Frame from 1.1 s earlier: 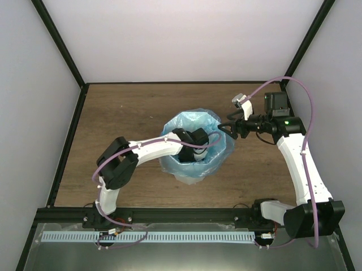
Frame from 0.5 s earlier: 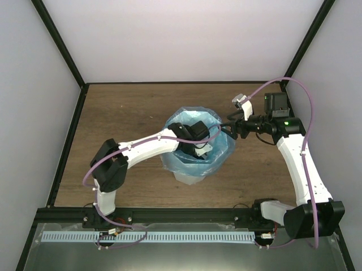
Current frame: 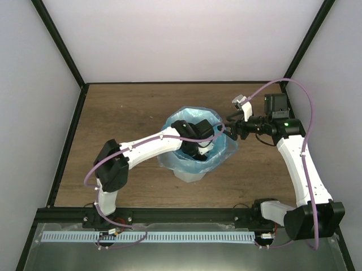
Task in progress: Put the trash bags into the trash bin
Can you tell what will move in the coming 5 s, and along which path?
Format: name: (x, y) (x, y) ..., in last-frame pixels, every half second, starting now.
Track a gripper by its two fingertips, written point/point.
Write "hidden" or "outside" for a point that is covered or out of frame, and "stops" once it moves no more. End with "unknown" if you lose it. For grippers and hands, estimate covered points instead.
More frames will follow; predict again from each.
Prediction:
blue plastic trash bag: (197, 140) (193, 138) (192, 136) (192, 134) (192, 133) (192, 132) (192, 132) (192, 132) (196, 118) stops
white faceted trash bin: (194, 145) (192, 143) (192, 141) (193, 139) (193, 138) (193, 138) (193, 138) (193, 138) (196, 123) (198, 121) (198, 121)
robot's left gripper: (196, 166)/(201, 171) (201, 152)/(206, 157) (203, 147)/(208, 152) (208, 140)/(215, 146) (189, 94)/(202, 102) (138, 121)/(148, 118) (144, 139)/(152, 139) (159, 134)/(166, 141) (174, 128)/(177, 131) (176, 129)/(178, 131) (176, 132)/(178, 134)
robot's right gripper: (218, 128)/(227, 119) (218, 128)/(226, 120) (218, 129)/(227, 120) (219, 131)/(228, 122) (222, 125)/(232, 116) (237, 131)/(248, 124) (233, 150)/(241, 138) (223, 150)/(228, 139) (220, 133)/(225, 126) (220, 135)/(224, 131) (220, 138)/(220, 138)

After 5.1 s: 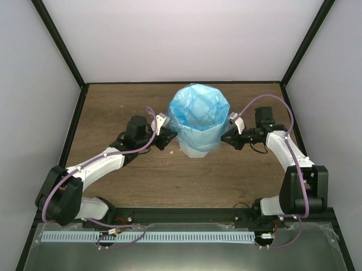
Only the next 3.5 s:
robot's left gripper: (176, 132)/(178, 134) (175, 136)/(177, 138) (156, 130)/(165, 133) (156, 109)/(164, 106) (173, 105)/(174, 105) (172, 124)/(172, 123) (160, 120)/(162, 119) (143, 106)/(156, 104)
robot's right gripper: (220, 139)/(220, 138) (221, 142)/(221, 142) (233, 137)/(240, 129) (224, 132)/(227, 126) (224, 128)/(224, 127) (223, 133)/(223, 132) (226, 133)/(232, 125) (238, 110)/(257, 102)

